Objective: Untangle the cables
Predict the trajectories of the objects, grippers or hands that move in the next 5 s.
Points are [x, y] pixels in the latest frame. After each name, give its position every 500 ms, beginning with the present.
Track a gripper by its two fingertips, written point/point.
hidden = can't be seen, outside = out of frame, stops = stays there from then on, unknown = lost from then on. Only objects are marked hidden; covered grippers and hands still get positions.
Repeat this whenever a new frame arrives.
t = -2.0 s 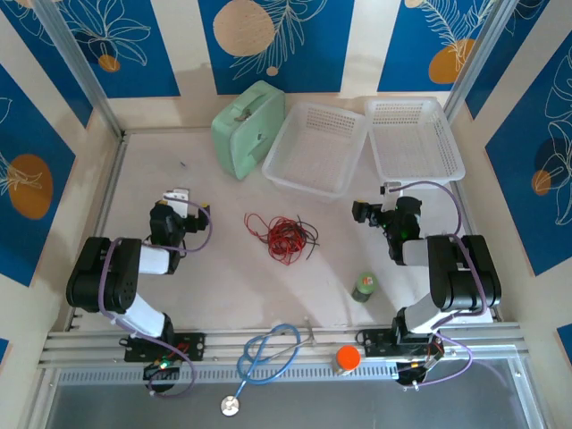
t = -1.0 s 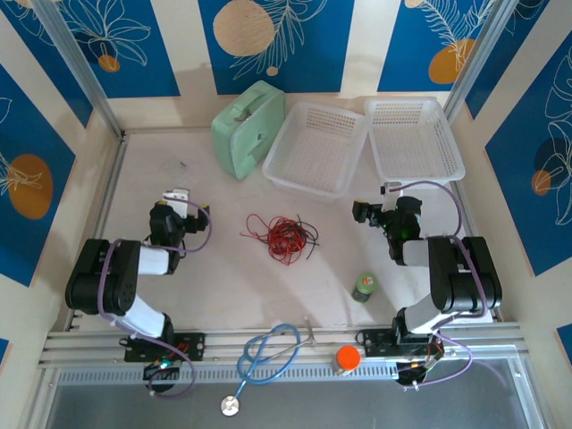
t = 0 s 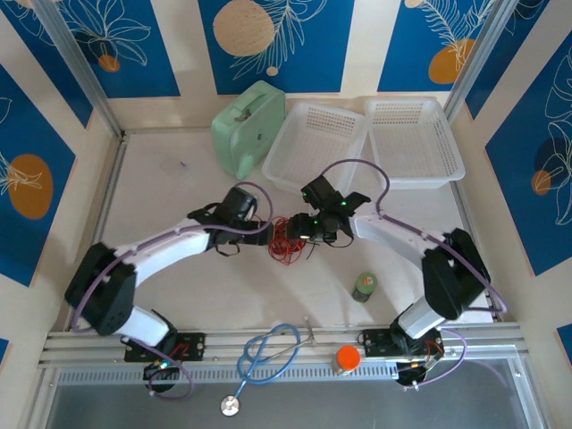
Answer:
red cable: [279, 238] [281, 239] [277, 238] [266, 242] [266, 242] [263, 241] [263, 240] [264, 240] [267, 243] [263, 241] [258, 239]
red cable: [284, 240] [286, 240] [283, 240] [272, 243] [272, 243] [269, 242] [270, 241] [271, 241] [275, 243] [270, 241] [265, 240]
black cable: [295, 237] [296, 237] [293, 237] [281, 239] [281, 239] [278, 238] [282, 239] [286, 241] [290, 241] [285, 242] [278, 243]
robot's left gripper: [243, 230]/[268, 233] [261, 237]/[278, 237] [259, 235]/[259, 235] [240, 229]/[252, 231] [239, 241]/[254, 242] [241, 248]/[250, 246] [244, 235]/[244, 235] [230, 222]/[244, 222] [244, 249]/[258, 247] [242, 247]/[250, 246] [224, 227]/[239, 227]
robot's right gripper: [294, 234]/[315, 235] [296, 237]/[311, 241] [310, 240]/[311, 240] [322, 247]/[337, 249] [278, 224]/[294, 226] [283, 239]/[289, 240] [296, 246]/[296, 246] [295, 243]/[308, 245] [274, 232]/[292, 233] [295, 242]/[295, 242] [303, 248]/[313, 248]

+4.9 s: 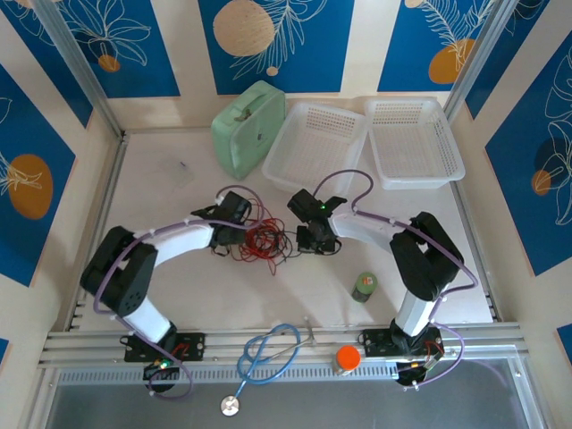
red cable: [258, 239] [258, 239] [257, 239] [257, 238] [258, 238] [251, 241] [253, 242] [253, 244] [249, 246] stops
black cable: [278, 243] [279, 243] [281, 243] [290, 241] [294, 242] [285, 242] [291, 245] [293, 247] [284, 247] stops
robot's left gripper: [225, 234]/[238, 234] [233, 231]/[249, 230] [236, 236]/[247, 235] [228, 238]/[232, 238] [216, 232]/[232, 232] [216, 236]/[234, 235] [227, 240]/[242, 239] [215, 240]/[230, 238] [204, 237]/[224, 236] [211, 235]/[232, 234] [213, 247]/[233, 245]
robot's right gripper: [310, 250]/[313, 250] [278, 239]/[292, 240] [277, 242]/[282, 242] [303, 240]/[304, 240] [310, 242]/[321, 242] [276, 233]/[297, 232] [268, 240]/[286, 238] [310, 244]/[310, 244] [322, 243]/[329, 243] [277, 232]/[298, 232] [274, 248]/[288, 246]

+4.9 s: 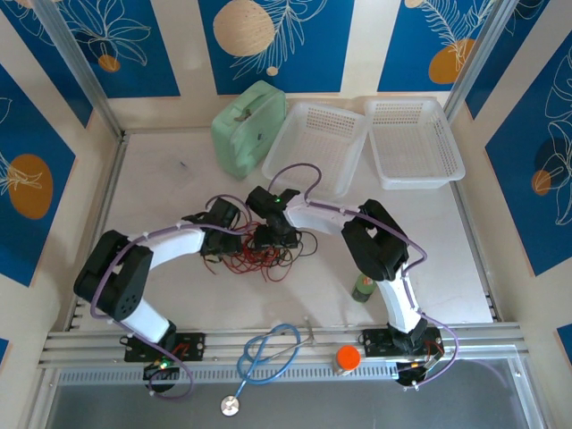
red cable: [248, 249] [252, 248] [258, 247] [263, 246] [265, 246] [267, 246] [266, 246] [266, 246] [268, 248] [270, 249] [273, 244]
red cable: [264, 248] [270, 247] [274, 246] [277, 245] [279, 245] [282, 246] [281, 246] [281, 246] [283, 246] [284, 248] [283, 241]
black cable: [284, 248] [293, 250] [299, 254] [305, 257] [305, 257] [305, 257] [302, 258] [299, 259] [300, 260] [300, 260] [289, 262]
robot's left gripper: [213, 247]/[233, 245] [222, 243]/[226, 242] [217, 235]/[229, 234] [211, 230]/[231, 229] [247, 254]/[266, 255] [252, 253]/[271, 253] [225, 246]/[244, 245] [220, 236]/[240, 237] [251, 253]/[272, 254] [256, 259]/[276, 259] [242, 249]/[263, 250]
robot's right gripper: [266, 248]/[287, 246] [294, 245]/[295, 245] [313, 249]/[327, 249] [306, 244]/[329, 245] [302, 240]/[321, 240] [305, 247]/[310, 247] [314, 247]/[315, 247] [310, 250]/[320, 250] [297, 235]/[312, 234] [297, 246]/[310, 244] [311, 247]/[311, 247]

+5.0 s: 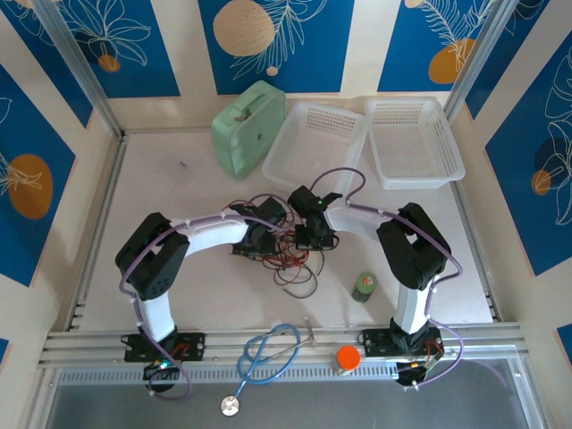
red cable: [273, 244] [266, 242] [263, 244] [260, 245] [260, 245] [260, 245] [260, 245] [260, 245] [258, 243] stops
red cable: [283, 241] [282, 240] [282, 241] [282, 241] [282, 242] [282, 243] [281, 243] [281, 243] [276, 241] [270, 237] [269, 237]
black cable: [289, 262] [282, 255] [276, 255] [271, 255] [271, 255] [271, 255] [271, 255] [270, 255] [267, 254] [262, 254] [261, 254]
robot's left gripper: [243, 249]/[264, 250] [215, 240]/[236, 240] [207, 232]/[229, 234] [238, 229]/[257, 233] [233, 227]/[254, 231] [218, 228]/[237, 232] [263, 235]/[271, 236] [264, 234]/[268, 235] [267, 212]/[268, 212] [260, 202]/[261, 202] [257, 203]/[258, 203]
robot's right gripper: [311, 247]/[311, 247] [321, 252]/[324, 252] [325, 248]/[332, 249] [311, 234]/[322, 236] [308, 236]/[317, 237] [312, 237]/[321, 239] [319, 239]/[325, 240] [320, 240]/[325, 241] [311, 238]/[319, 240] [294, 222]/[308, 227] [282, 202]/[298, 207]

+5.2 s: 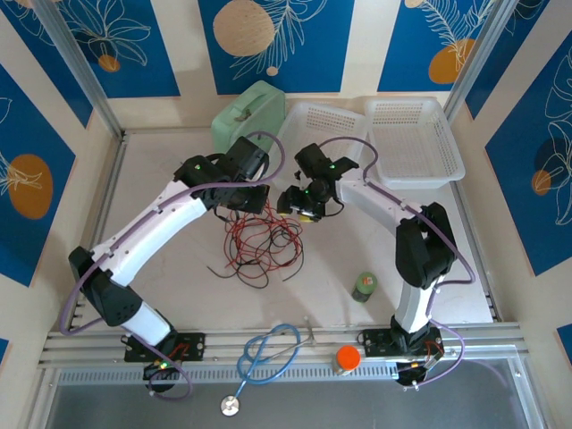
red cable: [256, 240] [256, 242] [265, 246] [269, 246] [269, 246] [269, 246] [269, 246] [269, 246] [269, 246] [267, 238] [265, 220]
black cable: [261, 254] [259, 256] [268, 256] [273, 255] [273, 255] [273, 255] [273, 255] [273, 255] [273, 255] [272, 252] [270, 246]
robot's left gripper: [256, 201]/[257, 201] [255, 195]/[256, 196] [226, 146]/[229, 147] [232, 186]/[243, 189] [227, 247]/[249, 247] [226, 253]/[245, 244] [231, 244]/[247, 235] [234, 249]/[249, 239] [233, 257]/[249, 247] [243, 246]/[243, 246] [249, 183]/[250, 183]
robot's right gripper: [283, 214]/[300, 218] [284, 231]/[286, 232] [309, 234]/[310, 234] [312, 229]/[321, 231] [307, 220]/[319, 221] [308, 223]/[320, 224] [308, 224]/[320, 225] [307, 225]/[319, 226] [306, 226]/[318, 227] [306, 228]/[318, 229] [294, 226]/[309, 227]

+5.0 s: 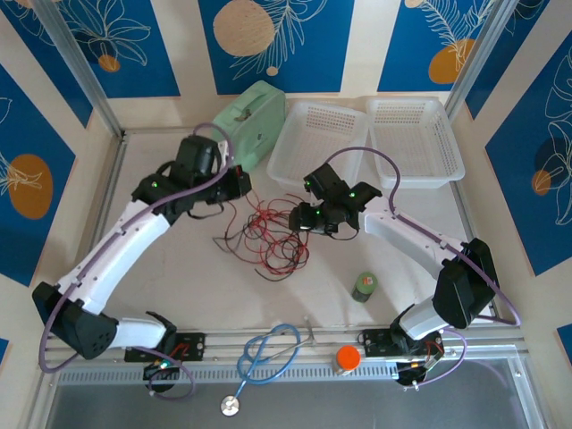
red cable: [265, 220] [268, 208] [265, 187] [256, 161] [251, 157] [246, 154] [241, 150] [254, 141] [280, 138] [301, 117] [317, 91]
robot's left gripper: [249, 184]/[249, 184] [264, 162]/[264, 162] [256, 139]/[257, 139] [236, 112]/[237, 112] [221, 105]/[222, 105] [219, 104]/[219, 104] [217, 105]/[217, 105] [228, 144]/[229, 144] [260, 172]/[260, 172] [289, 149]/[289, 149] [304, 96]/[304, 96]
robot's right gripper: [295, 226]/[310, 228] [271, 205]/[284, 208] [255, 200]/[268, 202] [272, 230]/[275, 231] [277, 230]/[303, 228] [260, 201]/[284, 195] [261, 198]/[263, 198] [272, 152]/[273, 152] [290, 135]/[290, 135] [308, 123]/[309, 123] [339, 79]/[340, 79]

